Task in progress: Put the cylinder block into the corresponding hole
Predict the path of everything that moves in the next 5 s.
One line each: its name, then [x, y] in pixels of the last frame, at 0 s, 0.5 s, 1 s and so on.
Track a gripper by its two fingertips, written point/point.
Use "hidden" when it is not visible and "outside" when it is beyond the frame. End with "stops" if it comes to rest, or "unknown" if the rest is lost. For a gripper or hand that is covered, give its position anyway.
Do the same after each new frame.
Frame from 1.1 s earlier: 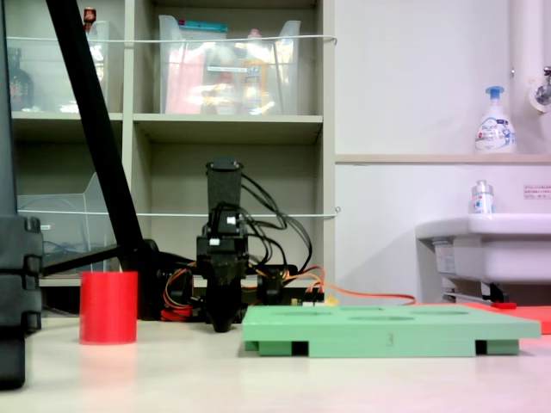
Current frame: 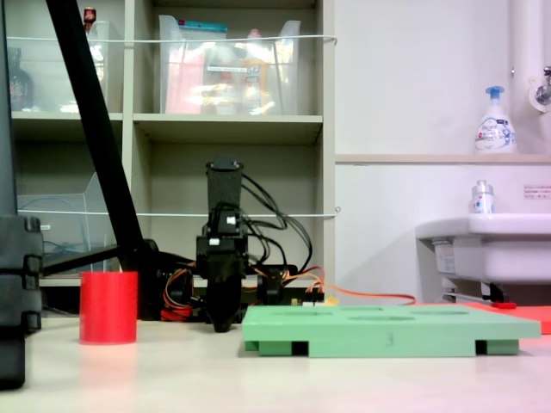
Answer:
red cylinder block: [108, 307] [108, 307] [108, 307] [108, 307] [106, 307] [95, 307] [116, 238] [221, 171] [382, 208] [447, 266] [444, 275]
black robot gripper: [222, 331]/[222, 327] [180, 273]/[182, 271] [152, 235]/[148, 229] [163, 270]/[134, 251] [119, 294]/[101, 280] [102, 296]/[80, 285] [130, 225]/[91, 224] [246, 160]/[191, 162] [415, 203]/[363, 198] [478, 261]/[438, 255] [474, 270]/[435, 264]

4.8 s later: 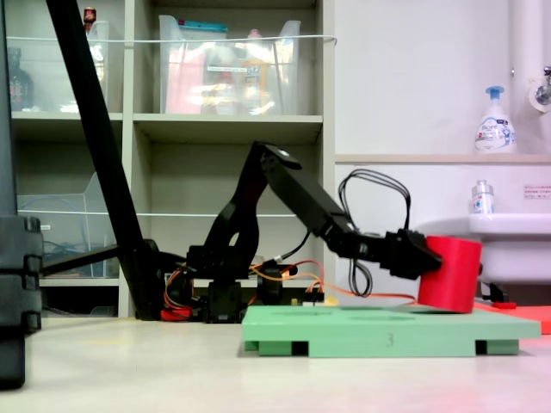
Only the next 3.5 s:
red cylinder block: [449, 274] [435, 277] [440, 281] [442, 302] [439, 307] stops
black robot gripper: [480, 268]/[442, 262] [465, 272]/[425, 267] [472, 277]/[432, 272] [466, 292]/[425, 290] [421, 281]/[372, 293] [351, 299]/[320, 305] [282, 317]/[268, 317] [226, 331]/[226, 327]

